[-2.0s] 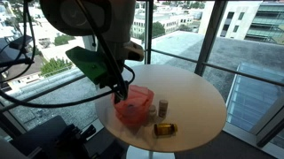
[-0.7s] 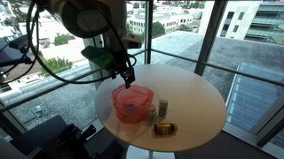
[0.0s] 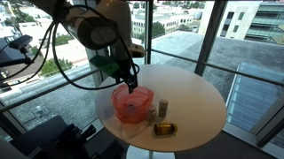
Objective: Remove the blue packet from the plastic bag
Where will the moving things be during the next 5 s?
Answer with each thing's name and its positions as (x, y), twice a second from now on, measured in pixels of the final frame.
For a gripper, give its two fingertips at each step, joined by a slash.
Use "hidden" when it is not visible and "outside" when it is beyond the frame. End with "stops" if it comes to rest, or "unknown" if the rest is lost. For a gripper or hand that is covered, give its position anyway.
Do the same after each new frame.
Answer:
gripper: (130, 93)/(119, 85) (132, 97)/(121, 88) (135, 103)/(123, 95) (134, 108)/(123, 100) (133, 110)/(122, 102) (133, 111)/(121, 104) (133, 112)/(121, 105) (134, 112)/(121, 106) (135, 115)/(122, 108) (136, 114)/(123, 107) (137, 109)/(124, 103)

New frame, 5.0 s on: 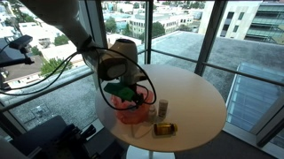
gripper: (137, 109)/(124, 103) (137, 105)/(124, 99) (136, 105)/(124, 98) (138, 105)/(126, 99) (138, 110)/(126, 103) (138, 111)/(126, 105) (139, 111)/(127, 105) (140, 111)/(128, 105) (141, 111)/(129, 105) (143, 110)/(131, 104) (145, 110)/(133, 104)

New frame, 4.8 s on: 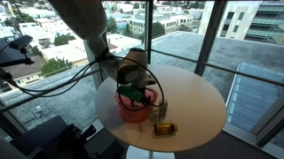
blue packet: (135, 107) (136, 107) (136, 107) (136, 107) (135, 107) (135, 107) (135, 107) (136, 106) (136, 105) (135, 102) (134, 96)
gripper: (145, 110)/(133, 104) (145, 110)/(133, 104) (144, 110)/(133, 104) (144, 109)/(132, 103) (143, 110)/(131, 104) (141, 111)/(132, 106) (141, 111)/(133, 106) (143, 108)/(135, 104) (143, 107)/(135, 103) (142, 104)/(134, 99) (143, 96)/(134, 91)

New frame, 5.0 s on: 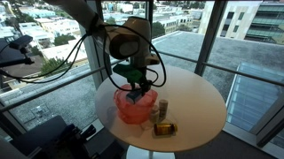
blue packet: (134, 96) (129, 93) (123, 91) (118, 89) (118, 88) (113, 89) (109, 90) (106, 94) (108, 100) (108, 102) (108, 104)
gripper: (143, 96)/(134, 91) (139, 92)/(130, 87) (129, 89)/(120, 85) (127, 89)/(118, 85) (127, 87)/(117, 84) (120, 82)/(110, 79) (115, 85)/(106, 83) (113, 93)/(104, 91) (115, 99)/(106, 97) (116, 101)/(107, 99) (117, 102)/(105, 99)

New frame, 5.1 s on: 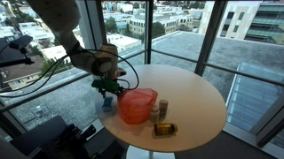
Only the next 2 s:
gripper: (118, 101)/(105, 99) (120, 97)/(107, 94) (122, 87)/(109, 84) (126, 83)/(112, 79) (128, 85)/(114, 81)

